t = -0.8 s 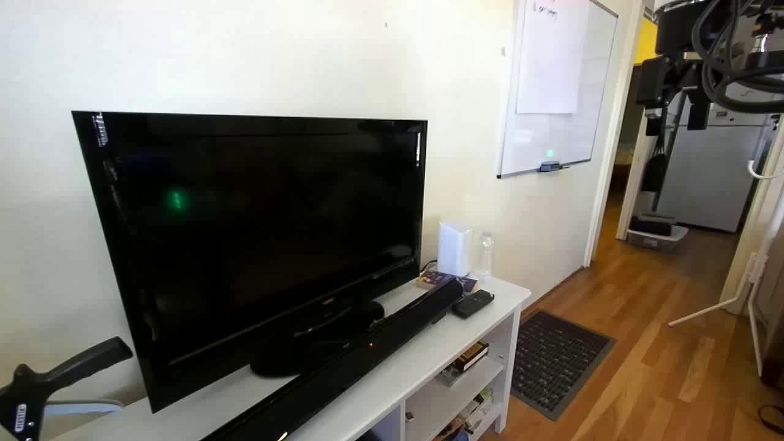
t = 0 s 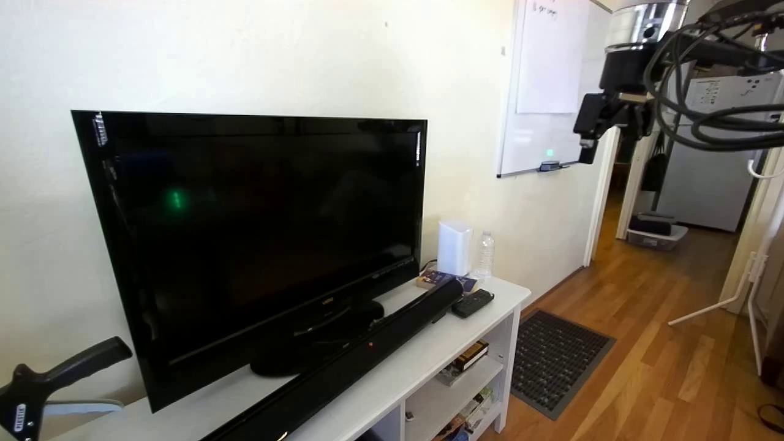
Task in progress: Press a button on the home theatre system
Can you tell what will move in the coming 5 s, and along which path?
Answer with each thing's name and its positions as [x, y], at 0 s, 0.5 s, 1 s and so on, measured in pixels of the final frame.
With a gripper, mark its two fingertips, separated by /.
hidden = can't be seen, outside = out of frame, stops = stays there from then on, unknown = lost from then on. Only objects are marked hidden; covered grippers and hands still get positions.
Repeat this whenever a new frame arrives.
gripper: [623, 163]/[587, 164] [530, 214]/[501, 215] [444, 236]/[416, 240] [423, 237]/[395, 242] [423, 238]/[395, 243] [415, 260]/[389, 267] [397, 277]/[381, 283] [384, 294]/[381, 296] [384, 305]/[384, 305] [383, 311]/[383, 311] [384, 315]/[384, 315]

